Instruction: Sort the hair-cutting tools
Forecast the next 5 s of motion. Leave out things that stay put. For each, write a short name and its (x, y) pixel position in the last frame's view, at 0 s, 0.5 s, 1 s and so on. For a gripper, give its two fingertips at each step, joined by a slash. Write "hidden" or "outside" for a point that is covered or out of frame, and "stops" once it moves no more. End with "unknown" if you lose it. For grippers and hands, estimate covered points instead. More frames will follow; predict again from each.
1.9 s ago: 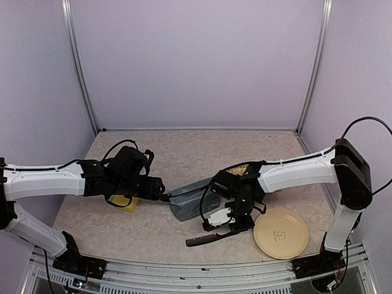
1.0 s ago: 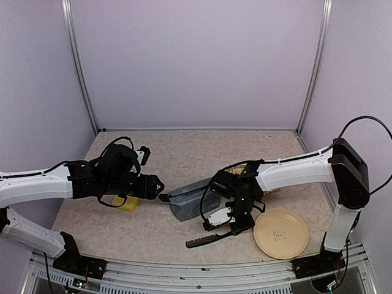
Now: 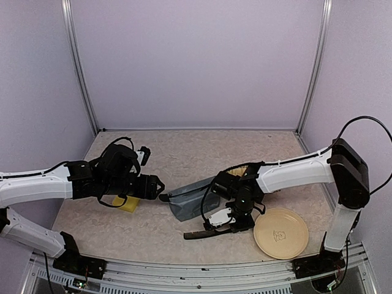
black comb: (208, 234) (209, 235) (206, 232) (203, 231) (203, 231) (200, 226) (201, 204) (199, 189) (200, 188) (201, 188) (202, 191)
robot's left gripper: (146, 185)/(164, 187) (146, 208)/(159, 209) (161, 224)/(173, 223) (172, 230)/(181, 225) (181, 229)/(185, 227) (183, 223)/(183, 223) (182, 188)/(182, 188) (178, 187)/(179, 187) (180, 186)/(180, 186) (179, 184)/(180, 185) (179, 184)/(182, 189)
robot's right gripper: (235, 232)/(234, 228) (237, 232)/(236, 229) (235, 230)/(234, 226) (231, 229)/(230, 226) (230, 230)/(229, 226) (227, 225)/(226, 219) (227, 198)/(222, 169) (238, 182)/(232, 166) (231, 197)/(227, 190) (229, 198)/(226, 194) (228, 197)/(228, 196)

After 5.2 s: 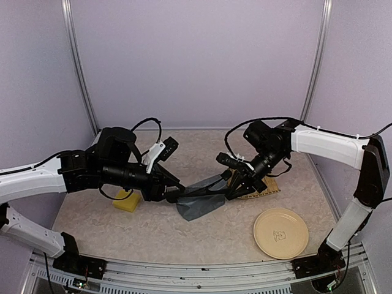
black comb: (202, 193) (198, 197) (195, 202) (204, 186) (208, 167) (211, 170) (210, 173) (205, 180) (204, 186) stops
robot's left gripper: (179, 183)/(184, 190) (188, 191)/(194, 200) (193, 200)/(193, 201) (193, 191)/(194, 192) (204, 170)/(204, 170) (208, 174)/(208, 174) (209, 173)/(209, 173) (201, 186)/(201, 186) (200, 190)/(200, 191) (206, 178)/(212, 184) (210, 177)/(214, 181)
robot's right gripper: (227, 198)/(227, 198) (224, 200)/(224, 199) (224, 201)/(224, 200) (237, 172)/(236, 165) (231, 175)/(232, 173) (228, 172)/(228, 172) stops

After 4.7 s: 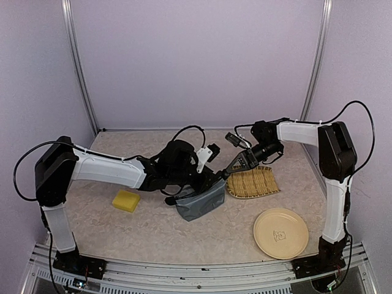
yellow sponge: (126, 201) (126, 201) (126, 201) (126, 201) (126, 201) (126, 201) (126, 201) (126, 201) (127, 200) (133, 198) (161, 177)
robot's left gripper: (212, 173)/(217, 178) (213, 179)/(215, 180) (213, 183)/(214, 183) (215, 187)/(215, 188) (212, 188)/(212, 188) (207, 186)/(214, 191) (188, 157)/(200, 163) (115, 180)/(128, 177) (113, 195)/(123, 192) (124, 195)/(124, 195) (151, 169)/(151, 169)
robot's right gripper: (228, 171)/(228, 171) (228, 171)/(228, 171) (228, 171)/(228, 171) (228, 172)/(228, 172) (228, 172)/(228, 172) (228, 172)/(228, 172) (230, 172)/(229, 171) (237, 166)/(239, 156) (241, 168)/(248, 154) (242, 163)/(250, 148) (249, 157)/(261, 145)

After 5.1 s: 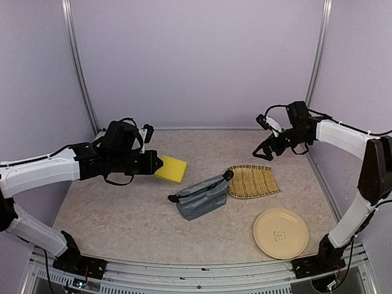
yellow sponge: (171, 169) (183, 140) (183, 137) (184, 133) (190, 146) (202, 168) (205, 173) (205, 173) (205, 173) (204, 175) (204, 176)
robot's left gripper: (161, 163)/(161, 163) (172, 136)/(172, 136) (172, 130)/(172, 130) (172, 130)/(172, 130) (167, 127)/(182, 126) (184, 147)/(197, 151) (199, 172)/(208, 175) (201, 171)/(209, 174) (204, 168)/(211, 169) (204, 167)/(211, 169) (203, 171)/(211, 174)
robot's right gripper: (253, 154)/(264, 144) (243, 144)/(246, 137) (205, 156)/(205, 151) (193, 145)/(195, 143) (201, 159)/(201, 159) (213, 173)/(213, 173) (216, 177)/(216, 177) stops

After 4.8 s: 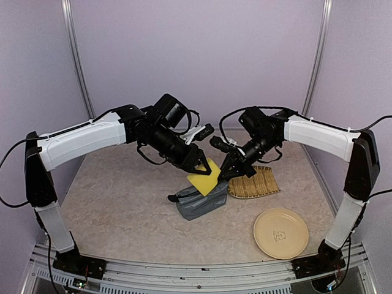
grey zipper pouch: (202, 197) (202, 197) (202, 197) (201, 198) (201, 199) (198, 201) (195, 204) (189, 207) (183, 211) (184, 215) (188, 218)
yellow sponge: (204, 177) (203, 174) (202, 172) (206, 176) (209, 180) (206, 183) (200, 187) (193, 190) (185, 193) (183, 197) (184, 201)
robot's left gripper: (204, 171)/(210, 173) (204, 174)/(209, 175) (200, 173)/(200, 173) (210, 174)/(211, 174) (212, 180)/(212, 181) (204, 178)/(205, 179) (200, 185)/(200, 185) (188, 191)/(189, 192) (182, 195)/(183, 195) (178, 198)/(178, 198) (180, 201)/(181, 202)
robot's right gripper: (218, 179)/(218, 179) (217, 177)/(217, 177) (233, 159)/(233, 150) (229, 174)/(231, 171) (228, 177)/(228, 177) (228, 177)/(228, 177) (229, 172)/(230, 168) (213, 202)/(209, 192) (198, 221)/(194, 209) (194, 208)/(194, 208) (202, 211)/(202, 210)

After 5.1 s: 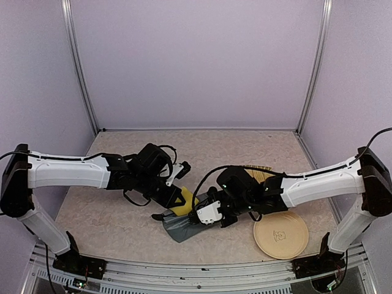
grey zipper pouch: (189, 219) (190, 218) (190, 218) (191, 219) (191, 220) (193, 217) (196, 216) (195, 216) (195, 214) (194, 212) (193, 210)
yellow sponge: (184, 202) (180, 193) (168, 177) (154, 162) (154, 163) (159, 172) (199, 203) (206, 202) (205, 198) (202, 199) (197, 200)
robot's left gripper: (183, 203)/(184, 203) (180, 190)/(180, 190) (156, 163)/(157, 163) (153, 161)/(153, 161) (153, 162)/(154, 162) (156, 170)/(157, 171) (196, 201)/(196, 202) (204, 201)/(204, 202) (201, 196)/(202, 197) (199, 203)/(200, 204) (196, 203)/(197, 204)
robot's right gripper: (203, 215)/(202, 212) (205, 187)/(202, 173) (200, 205)/(196, 193) (196, 209)/(192, 196) (196, 206)/(195, 204) (198, 202)/(198, 201) (202, 200)/(202, 200) (202, 199)/(202, 199) stops

